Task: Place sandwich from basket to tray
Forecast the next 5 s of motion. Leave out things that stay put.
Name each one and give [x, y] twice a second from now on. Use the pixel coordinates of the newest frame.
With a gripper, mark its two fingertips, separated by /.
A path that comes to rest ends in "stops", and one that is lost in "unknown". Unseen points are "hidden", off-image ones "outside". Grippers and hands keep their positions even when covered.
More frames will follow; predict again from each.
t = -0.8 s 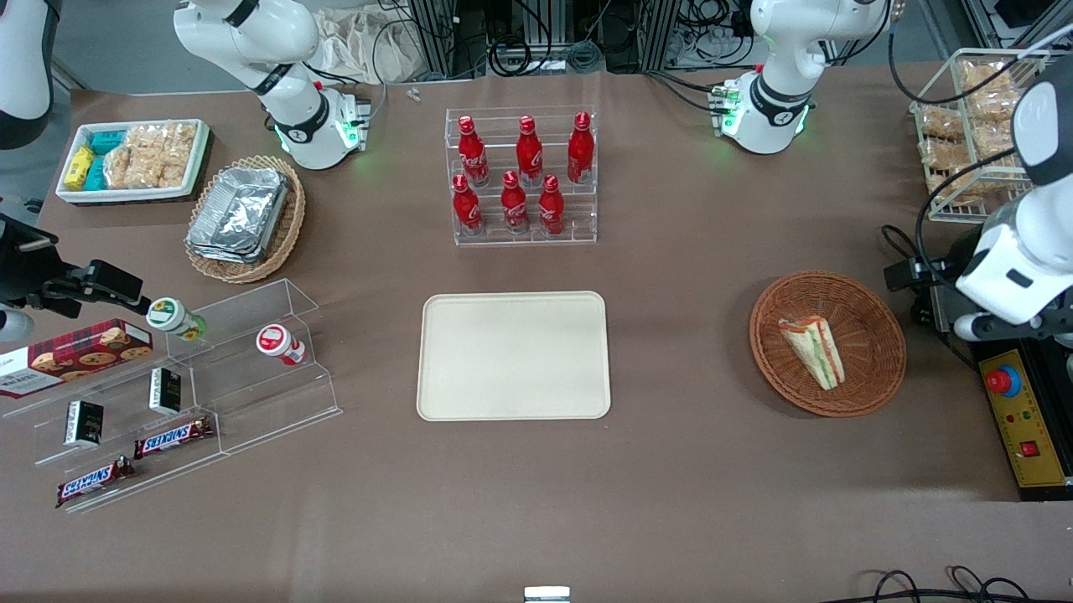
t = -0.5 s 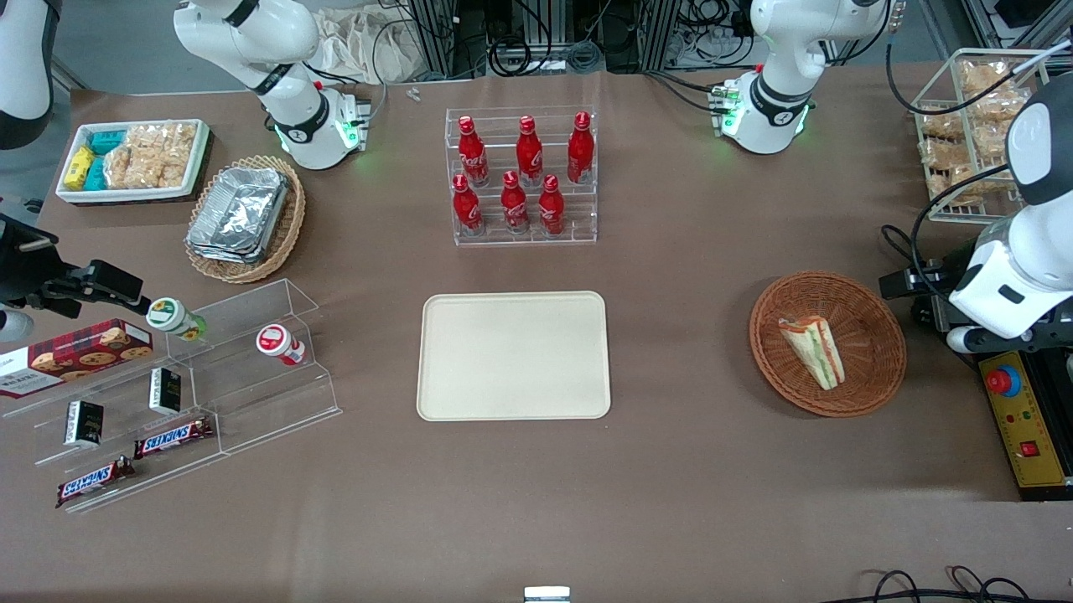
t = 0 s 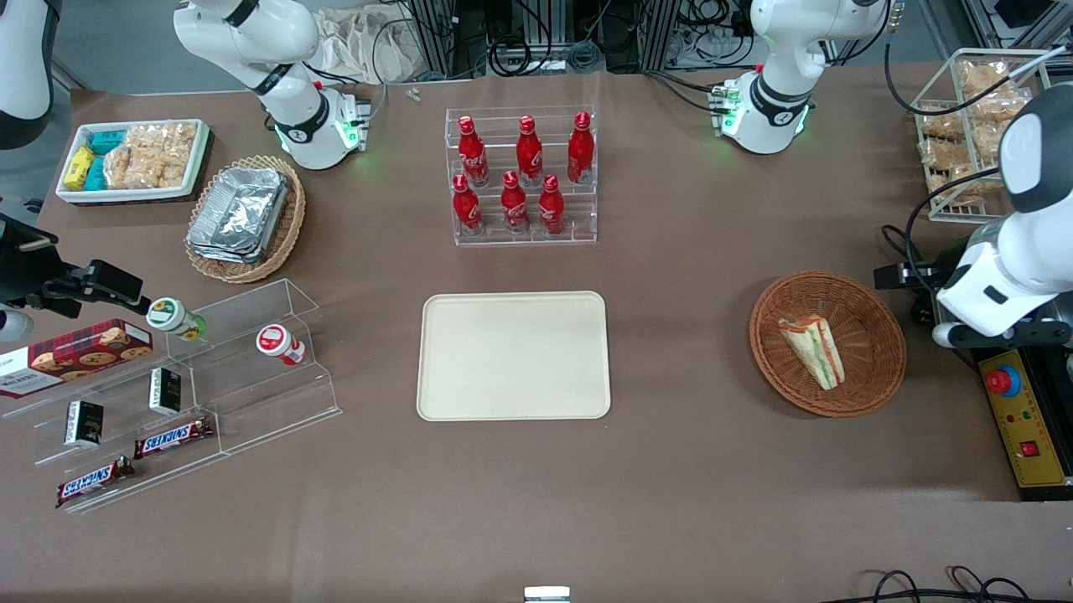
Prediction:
wrapped triangular sandwich: [815, 350] [815, 350] [815, 350] [815, 350] [815, 350] [815, 350] [829, 340] [827, 322] [738, 312] hidden [578, 350]
gripper: [880, 286]/[945, 281] [858, 293]/[914, 285] [830, 321]/[875, 302] [814, 344]/[853, 322] [806, 351]/[843, 329] [797, 355]/[829, 334] [815, 346]/[825, 339] [845, 319]/[854, 313] [732, 305]/[746, 301] [624, 302]/[640, 302] [577, 333]/[591, 334]

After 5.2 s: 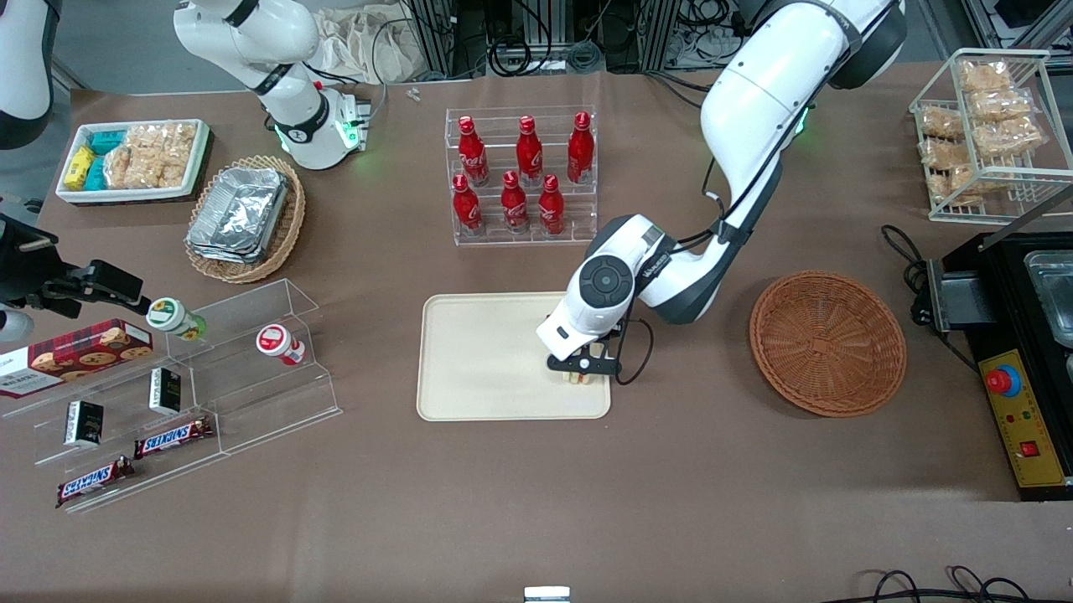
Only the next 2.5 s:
gripper: [570, 337]/[586, 338] [562, 343]/[598, 345] [630, 326]/[685, 325] [776, 312]/[837, 302] [821, 304]/[884, 291] [870, 290]/[936, 284]

